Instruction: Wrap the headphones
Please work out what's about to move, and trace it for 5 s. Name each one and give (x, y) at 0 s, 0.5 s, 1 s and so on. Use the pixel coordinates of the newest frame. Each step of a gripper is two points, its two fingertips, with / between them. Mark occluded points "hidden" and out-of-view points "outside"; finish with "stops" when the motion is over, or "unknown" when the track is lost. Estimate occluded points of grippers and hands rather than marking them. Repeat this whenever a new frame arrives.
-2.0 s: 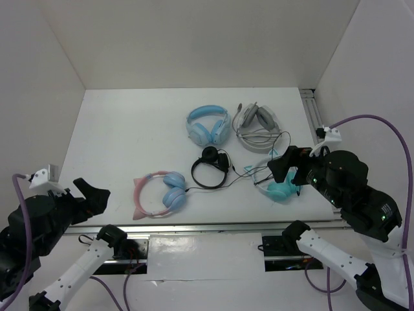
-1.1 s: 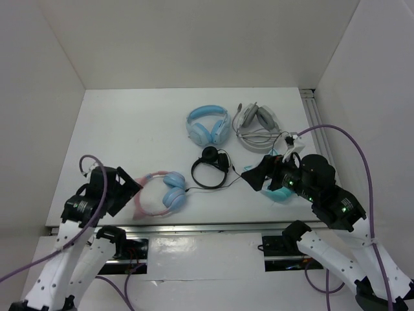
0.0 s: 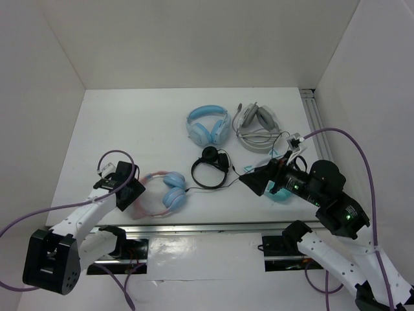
pink and blue cat-ear headphones: (162, 194) (162, 194) (164, 193) (168, 190) (171, 189) (155, 170) (144, 147) (139, 139) (132, 135) (128, 135) (141, 132)
thin black headphone cable: (247, 171) (247, 171) (247, 171) (249, 169) (250, 168) (242, 163) (231, 162) (226, 158) (221, 154) (219, 153) (223, 146)
robot's left gripper: (127, 203)/(140, 192) (133, 200)/(142, 191) (136, 201)/(143, 195) (141, 202)/(144, 199) (143, 202)/(145, 201) (123, 180)/(126, 179) (106, 151)/(110, 150) (102, 146)/(106, 145) (93, 143)/(97, 142) (90, 143)/(93, 142) (105, 140)/(109, 139)
robot's right gripper: (240, 175)/(254, 169) (243, 174)/(257, 167) (245, 173)/(258, 167) (248, 171)/(261, 164) (250, 170)/(262, 163) (235, 172)/(247, 160) (226, 180)/(234, 158) (210, 164)/(222, 146) (202, 157)/(209, 148) (207, 153)/(208, 152) (220, 140)/(220, 140)

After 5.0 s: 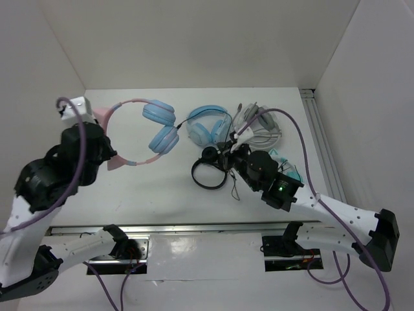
pink and blue cat-ear headphones: (140, 132) (164, 153) (189, 175) (201, 189) (200, 201) (197, 201) (195, 195) (192, 188) (186, 173) (180, 155) (175, 138)
thin black headphone cable: (223, 146) (225, 167) (227, 188) (228, 198) (227, 203) (226, 205) (224, 201) (219, 195) (212, 185) (204, 173) (193, 156)
robot's left gripper: (103, 139)/(108, 138) (103, 138)/(107, 137) (141, 149)/(144, 150) (175, 167)/(177, 169) (184, 175)/(186, 179) (173, 173)/(175, 176) (168, 168)/(170, 171) (168, 160)/(170, 163) (153, 150)/(156, 152) (145, 140)/(148, 140) (142, 131)/(145, 131)
robot's right gripper: (218, 143)/(218, 143) (225, 133)/(225, 133) (211, 155)/(211, 155) (215, 160)/(215, 160) (215, 153)/(215, 153) (213, 152)/(213, 152) (205, 155)/(206, 154) (196, 161)/(201, 152) (197, 158)/(203, 147) (191, 170)/(195, 159) (178, 185)/(182, 173)

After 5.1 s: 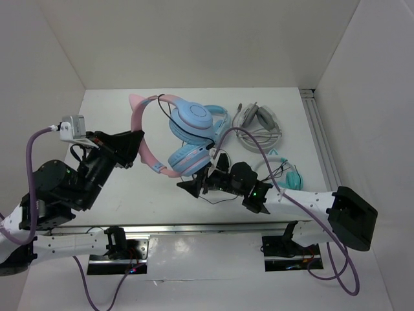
pink and blue cat-ear headphones: (174, 135) (166, 132) (161, 129) (154, 125) (147, 116) (153, 123) (164, 144) (171, 164) (171, 157) (169, 154) (166, 163)
thin black headphone cable: (191, 152) (182, 149) (177, 147) (171, 143) (161, 143) (159, 156) (164, 163) (173, 167) (175, 164) (172, 161) (168, 168)
robot's left gripper: (140, 130)/(143, 130) (134, 129)/(137, 129) (133, 128)/(136, 128) (126, 125)/(129, 125) (114, 123)/(117, 122) (111, 127)/(115, 125) (129, 140)/(132, 140) (139, 157)/(143, 158) (139, 155)/(142, 155) (133, 154)/(137, 153) (139, 165)/(142, 165)
robot's right gripper: (177, 183)/(183, 170) (180, 177)/(191, 163) (173, 183)/(181, 170) (173, 190)/(173, 190) (167, 214)/(167, 214) (162, 223)/(162, 223) (171, 206)/(171, 206) (181, 180)/(181, 180) (177, 181)/(177, 181) (169, 195)/(169, 195) (174, 185)/(174, 185)

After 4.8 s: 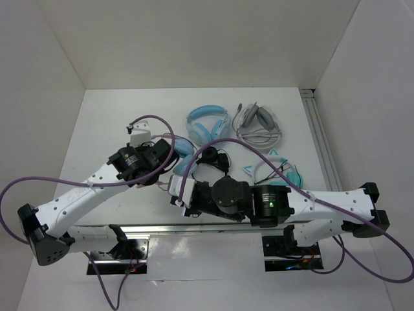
pink and blue cat-ear headphones: (168, 160) (164, 166) (154, 154) (147, 143) (148, 140) (158, 150) (172, 165) (177, 169) (179, 174) (185, 181) (182, 176)
thin black headphone cable: (171, 166) (164, 170) (156, 160) (153, 150) (154, 147) (163, 154) (176, 165) (179, 168) (183, 171) (190, 175) (189, 168)
robot's left gripper: (136, 161)/(140, 160) (130, 166)/(134, 165) (112, 157)/(115, 156) (111, 151)/(115, 149) (110, 145)/(114, 144) (122, 155)/(126, 154) (144, 156)/(147, 157) (143, 156)/(146, 157) (148, 158)/(151, 159) (159, 162)/(162, 164) (149, 155)/(152, 157)
robot's right gripper: (170, 191)/(170, 191) (181, 180)/(181, 180) (186, 179)/(186, 179) (183, 184)/(183, 184) (180, 194)/(180, 194) (182, 190)/(182, 190) (180, 167)/(180, 167) (175, 154)/(175, 154) (190, 136)/(190, 136) (207, 125)/(207, 125) (209, 122)/(209, 122)

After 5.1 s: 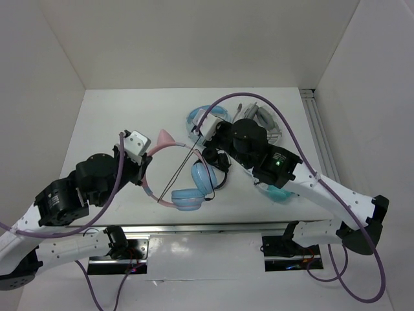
pink and blue cat-ear headphones: (181, 175) (177, 179) (177, 171) (172, 161) (167, 151) (163, 144) (163, 142) (161, 141) (158, 139) (154, 139) (152, 139)
thin black headphone cable: (188, 167) (185, 167) (182, 161) (177, 152) (171, 143) (168, 137) (168, 135) (165, 134) (161, 134) (158, 134) (155, 134)
robot's left gripper: (149, 155)/(152, 157) (145, 154)/(149, 156) (143, 150)/(146, 152) (135, 144)/(139, 145) (128, 140)/(132, 140) (124, 137)/(128, 137) (124, 135)/(128, 136) (122, 134)/(125, 134) (118, 135)/(122, 135) (114, 136)/(118, 136) (113, 135)/(117, 135)
robot's right gripper: (209, 121)/(209, 121) (209, 117)/(212, 113) (204, 130)/(209, 124) (191, 138)/(195, 132) (185, 144)/(190, 138) (182, 152)/(187, 145) (178, 157)/(183, 151) (173, 159)/(177, 153) (163, 166)/(166, 159) (159, 170)/(162, 165) (161, 172)/(163, 169)

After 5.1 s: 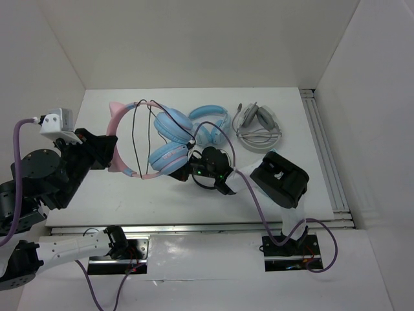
pink and blue cat-ear headphones: (152, 139) (147, 136) (141, 124) (159, 127) (168, 147) (177, 167) (182, 186) (179, 189) (177, 189) (175, 190) (173, 192)
thin black headphone cable: (155, 134) (150, 133) (147, 131) (159, 138) (167, 152) (176, 166) (181, 185) (178, 188) stops
robot's left gripper: (113, 135)/(117, 135) (106, 135)/(110, 134) (109, 127)/(113, 126) (123, 128)/(126, 127) (132, 141)/(135, 141) (145, 152)/(149, 153) (157, 166)/(160, 168) (155, 167)/(158, 169) (152, 164)/(155, 166) (148, 167)/(151, 169) (149, 166)/(152, 169)
robot's right gripper: (162, 171)/(162, 170) (164, 176)/(164, 175) (163, 198)/(163, 196) (164, 205)/(165, 203) (162, 195)/(162, 193) (173, 185)/(174, 183) (192, 167)/(193, 166) (199, 160)/(200, 158) (200, 157)/(201, 156) (211, 145)/(217, 137) (215, 140)/(234, 122)

